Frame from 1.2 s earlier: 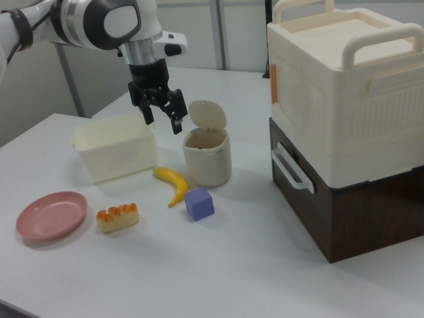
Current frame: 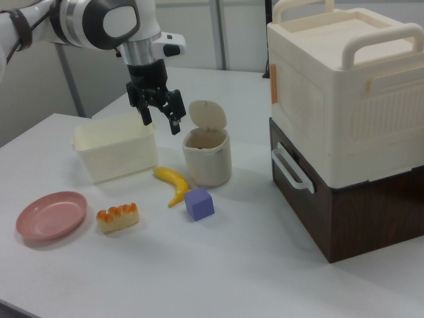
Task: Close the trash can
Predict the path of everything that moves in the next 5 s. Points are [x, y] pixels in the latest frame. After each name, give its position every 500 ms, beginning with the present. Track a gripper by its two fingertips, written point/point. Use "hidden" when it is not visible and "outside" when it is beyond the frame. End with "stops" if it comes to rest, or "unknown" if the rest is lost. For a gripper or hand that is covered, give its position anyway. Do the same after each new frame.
gripper: [177, 132]/[151, 124] [175, 132]/[149, 124] [184, 134]/[158, 126] [197, 137]/[171, 128] [191, 135]/[165, 126] [180, 134]/[154, 126] [186, 129]/[162, 121] [193, 100]/[193, 100] [207, 86]/[207, 86] [204, 107]/[203, 107] [206, 134]/[206, 134]

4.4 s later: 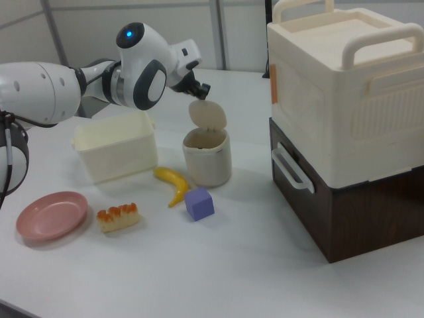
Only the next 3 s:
gripper: [205, 97]/[204, 97] [203, 128]/[203, 128] [211, 138]/[210, 138] [210, 139]/[210, 139] [209, 139]/[209, 139] [208, 130]/[207, 130] [169, 126]/[150, 120]

